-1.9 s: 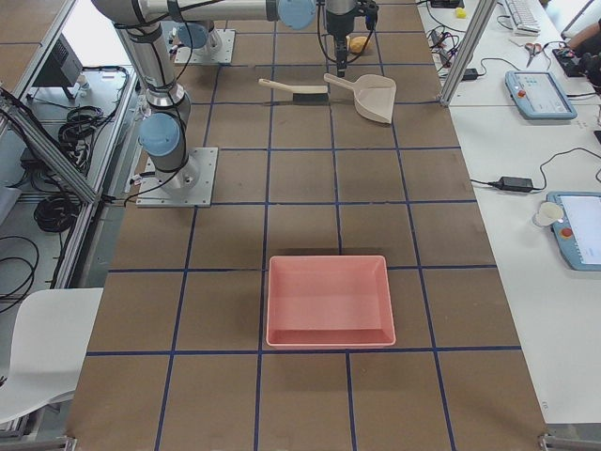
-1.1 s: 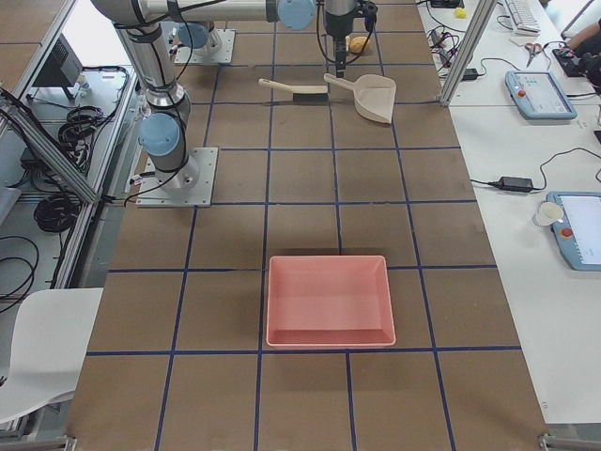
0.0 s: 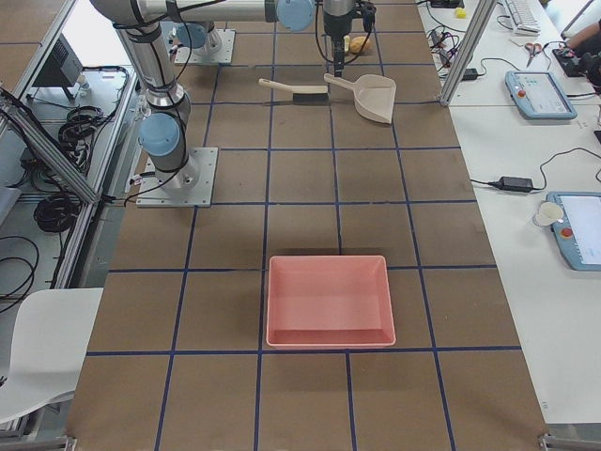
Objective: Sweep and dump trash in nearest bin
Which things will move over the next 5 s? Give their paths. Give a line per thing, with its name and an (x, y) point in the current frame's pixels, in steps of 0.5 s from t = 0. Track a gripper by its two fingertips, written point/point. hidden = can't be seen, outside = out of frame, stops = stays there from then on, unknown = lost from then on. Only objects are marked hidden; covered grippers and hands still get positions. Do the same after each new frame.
robot's left gripper: outside outside outside/(322, 4) (321, 7)/(320, 20) (328, 33)/(325, 44) (335, 53)/(330, 65) (339, 68)/(333, 80) (336, 74)/(330, 87) (333, 79)/(328, 90) stops

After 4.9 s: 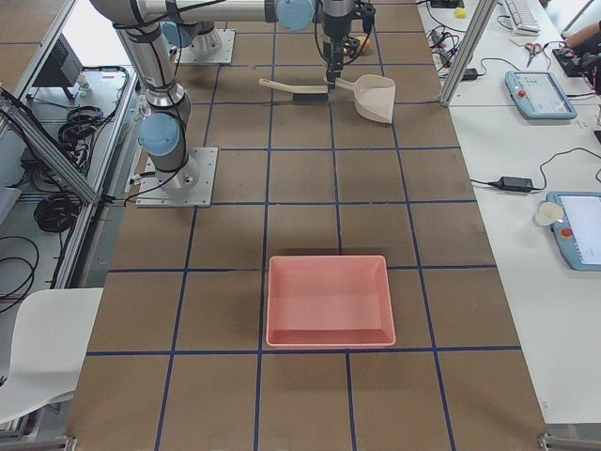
beige dustpan: (369, 96) (377, 86) (384, 76) (385, 63) (380, 48) (376, 33) (368, 24) (359, 16) (350, 8) (344, 11) (339, 17)
robot's left gripper: (332, 82)/(330, 89) (336, 81)/(334, 85) (345, 70)/(344, 74) (350, 46)/(349, 50) (347, 21)/(344, 24) outside/(333, 2) outside outside outside outside outside
robot's right gripper: (336, 56)/(337, 76) (336, 56)/(337, 76) (336, 56)/(337, 76) (336, 56)/(337, 76) (336, 55)/(337, 75) (336, 56)/(337, 75) (336, 55)/(337, 75) (333, 51)/(335, 70) (312, 45)/(314, 63) (283, 49)/(282, 64) (270, 66)/(269, 80)

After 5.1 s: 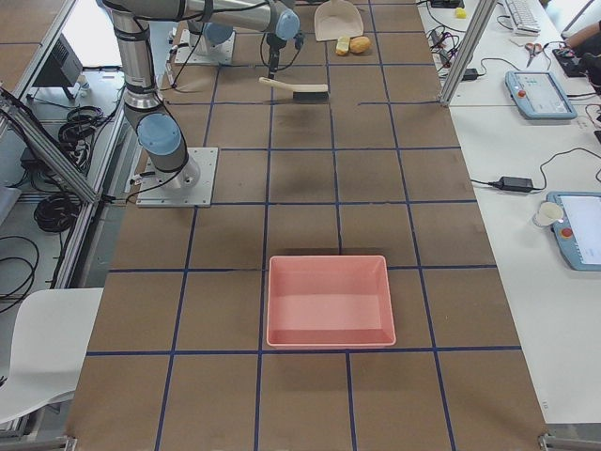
beige hand brush with black bristles: (300, 91) (300, 91) (300, 91) (300, 91) (300, 91) (301, 89) (304, 83) (315, 72) (335, 58) (345, 51) (344, 51)
robot's right gripper: (269, 68)/(269, 82) (268, 74)/(269, 87) (270, 76)/(270, 87) (272, 75)/(272, 85) (274, 80)/(275, 91) (274, 83)/(275, 91) (274, 84)/(275, 88) (288, 66)/(287, 70) (314, 44)/(312, 47) (324, 42)/(323, 45) (321, 46)/(321, 50)

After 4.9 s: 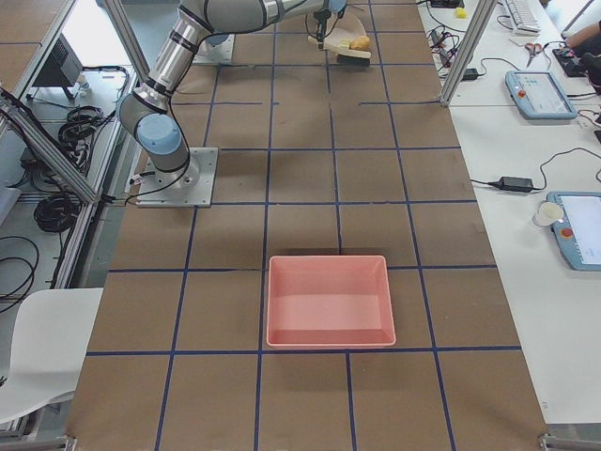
beige dustpan: (339, 27) (339, 27) (340, 27) (340, 27) (341, 27) (342, 26) (346, 20) (349, 13) hidden hidden hidden
beige hand brush with black bristles: (345, 53) (341, 42) (336, 32) (331, 28) (323, 40) (315, 52) (306, 66) (301, 78) (301, 83) (301, 88) (301, 91)
orange-brown bread roll: (360, 44) hidden hidden hidden hidden (347, 31) (349, 23) (352, 15) hidden hidden hidden
yellow sponge piece: hidden hidden hidden hidden hidden (328, 33) (330, 26) (333, 20) hidden hidden hidden
small tan bread piece: (345, 42) hidden hidden hidden hidden (335, 24) (338, 19) (340, 12) hidden hidden hidden
robot's left gripper: (331, 4)/(325, 4) (331, 4)/(325, 4) (331, 4)/(325, 4) (330, 6)/(324, 6) (330, 6)/(324, 6) (330, 6)/(324, 6) (331, 4)/(326, 5) outside outside outside outside
robot's right gripper: (321, 46)/(320, 49) (321, 42)/(323, 45) (314, 32)/(316, 36) (309, 26)/(311, 30) (304, 32)/(307, 35) (290, 45)/(291, 48) (278, 63)/(279, 66) (277, 80)/(277, 84) (277, 86)/(277, 90) (275, 88)/(274, 93) (277, 79)/(276, 94)

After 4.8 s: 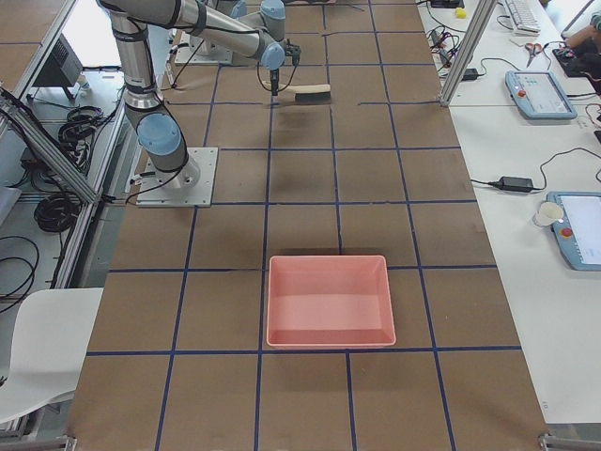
robot's right gripper: (275, 84)/(275, 95) (285, 73)/(285, 88) (302, 57)/(303, 73) (313, 51)/(316, 68) (324, 55)/(328, 72) (327, 54)/(331, 71) (328, 55)/(332, 72) stops

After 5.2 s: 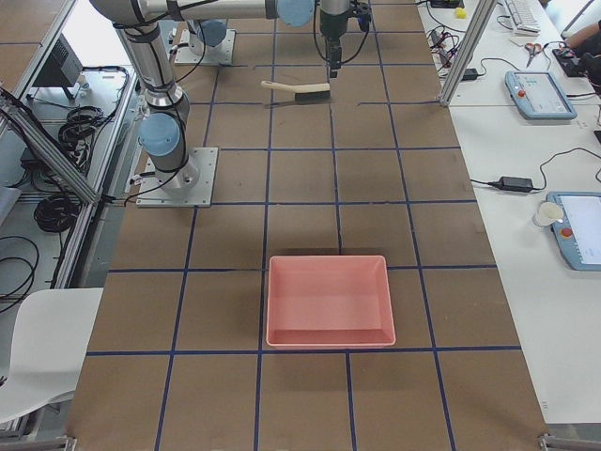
beige dustpan: hidden (366, 14) (368, 25) (370, 43) (373, 61) (371, 73) (370, 83) (367, 89) stops
robot's left gripper: outside outside outside/(331, 3) (333, 22)/(331, 27) (333, 48)/(332, 53) (335, 69)/(334, 74) (332, 75)/(332, 80) (334, 71)/(334, 79) (333, 35)/(335, 48) (322, 1)/(323, 14) outside

